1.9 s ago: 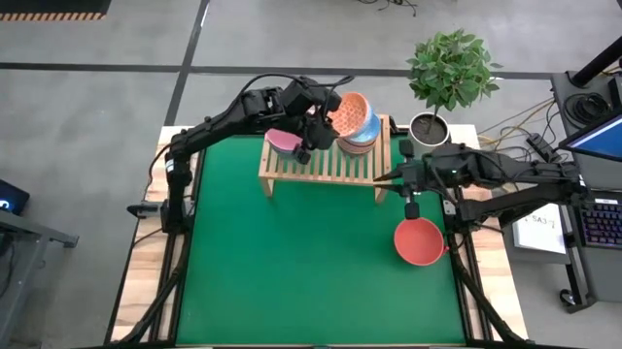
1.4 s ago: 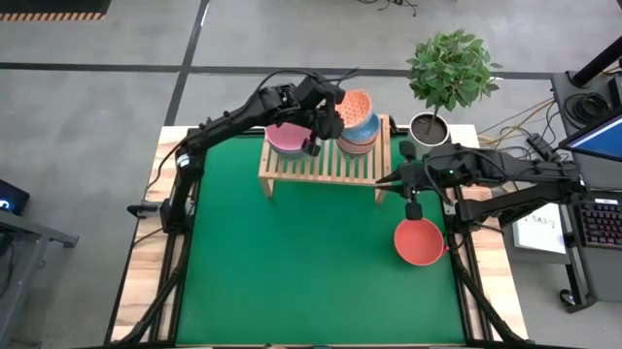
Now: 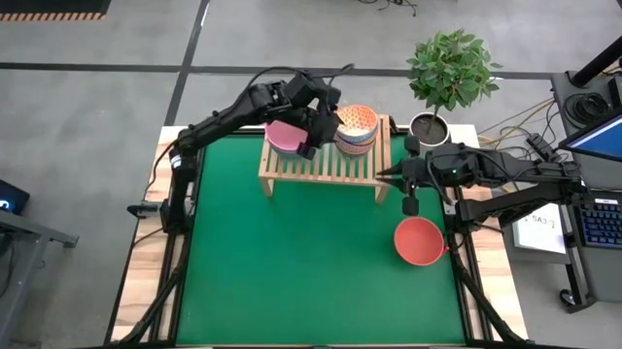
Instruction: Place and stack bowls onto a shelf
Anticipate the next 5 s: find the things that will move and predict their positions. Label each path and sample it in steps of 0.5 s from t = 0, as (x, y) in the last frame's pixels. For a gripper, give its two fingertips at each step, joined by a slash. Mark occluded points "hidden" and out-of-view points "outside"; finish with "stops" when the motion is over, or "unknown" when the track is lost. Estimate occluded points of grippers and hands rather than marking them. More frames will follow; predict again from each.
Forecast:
robot's left gripper: (343, 126)/(337, 140) (322, 139)/(318, 149) (317, 151)/(316, 154) (327, 154)/(327, 155) (338, 148)/(338, 148) (343, 143)/(343, 143) (342, 143)/(342, 143) (343, 141)/(343, 141) (345, 142)/(345, 142) (347, 144)/(347, 144) (344, 125)/(344, 125)
robot's right gripper: (376, 179)/(376, 176) (365, 151)/(366, 148) (373, 132)/(374, 129) (366, 136)/(367, 133) (367, 119)/(367, 119) (368, 120)/(368, 120) (366, 122)/(366, 122) (370, 116)/(370, 115) (370, 117)/(370, 117) (375, 111)/(375, 111) (376, 119)/(376, 119)

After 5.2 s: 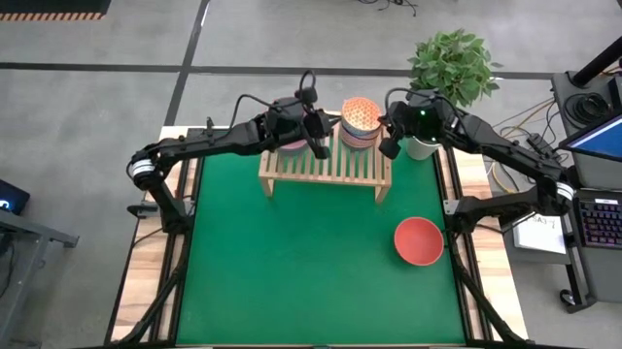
robot's right gripper: (378, 119)/(378, 119) (380, 119)/(380, 119) (381, 118)/(381, 118) (380, 115)/(380, 115) (388, 114)/(388, 114) (385, 126)/(385, 126) (376, 128)/(376, 128) (380, 123)/(380, 123) (385, 121)/(385, 121) (372, 135)/(372, 135) (372, 128)/(372, 128)

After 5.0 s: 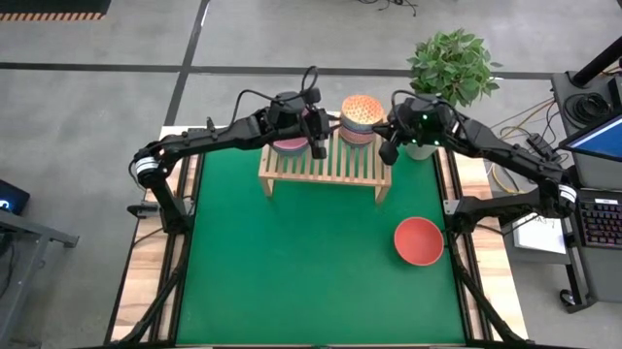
robot's left gripper: (342, 120)/(342, 123) (346, 132)/(346, 135) (348, 135)/(348, 138) (350, 129)/(350, 131) (350, 136)/(350, 139) (348, 136)/(348, 139) (347, 127)/(347, 130) (348, 125)/(348, 131) (350, 123)/(350, 136) (351, 124)/(351, 129) (356, 129)/(356, 130)

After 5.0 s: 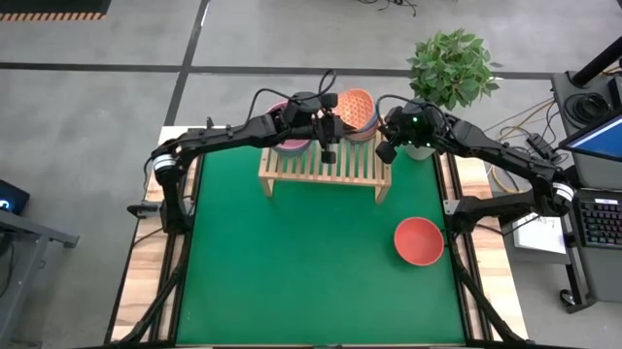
robot's left gripper: (356, 129)/(356, 130) (357, 126)/(357, 126) (357, 129)/(357, 130) (359, 124)/(359, 132) (345, 122)/(344, 134) (332, 112)/(333, 119) (334, 113)/(334, 116) (338, 117)/(338, 119) (343, 116)/(343, 119) (341, 117)/(341, 120) (333, 120)/(333, 123)
robot's right gripper: (378, 128)/(378, 127) (376, 129)/(376, 129) (376, 129)/(376, 129) (378, 126)/(378, 126) (373, 116)/(373, 116) (373, 102)/(373, 102) (371, 103)/(371, 103) (372, 107)/(372, 107) (373, 111)/(373, 111) (382, 110)/(382, 110) (384, 119)/(384, 119)

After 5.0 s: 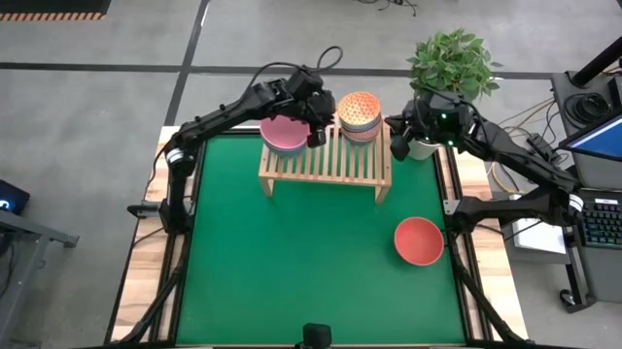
red bowl: (419, 241) (419, 241) (419, 241) (419, 241) (419, 241) (419, 241) (414, 245) (378, 239) (330, 186) (300, 129) (290, 119)
robot's left gripper: (333, 120)/(333, 123) (319, 153)/(319, 155) (284, 167)/(284, 170) (272, 164)/(272, 167) (282, 181)/(281, 184) (283, 195)/(282, 198) (283, 195)/(282, 198) (273, 180)/(273, 183) (263, 178)/(263, 182) (242, 173)/(242, 176) (240, 174)/(240, 177)
robot's right gripper: (384, 119)/(384, 119) (382, 159)/(382, 159) (382, 173)/(382, 173) (397, 216)/(397, 216) (403, 231)/(403, 227) (404, 228)/(404, 219) (401, 227)/(401, 224) (384, 229)/(384, 229) (347, 156)/(347, 156) (316, 102)/(316, 102) (307, 97)/(309, 94)

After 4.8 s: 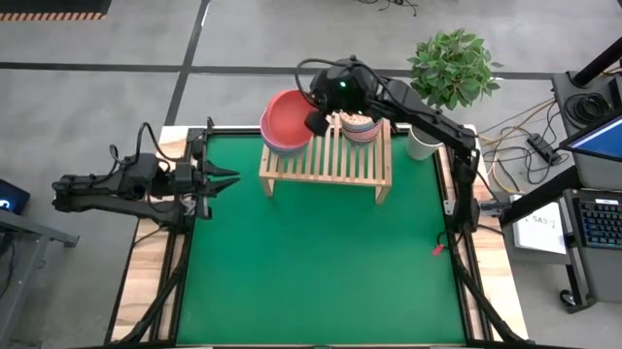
robot's left gripper: (240, 174)/(240, 177) (240, 174)/(241, 177) (249, 177)/(249, 180) (250, 177)/(250, 180) (253, 161)/(254, 164) (253, 150)/(254, 152) (268, 147)/(269, 149) (274, 149)/(275, 151) (274, 149)/(275, 151) (256, 164)/(257, 166) (242, 190)/(242, 193)
robot's right gripper: (310, 95)/(311, 95) (307, 99)/(311, 91) (304, 107)/(306, 103) (305, 101)/(307, 99) (298, 104)/(300, 102) (295, 94)/(296, 92) (291, 104)/(291, 104) (274, 103)/(274, 103) (266, 113)/(266, 113) (303, 134)/(303, 134) (351, 207)/(351, 207)

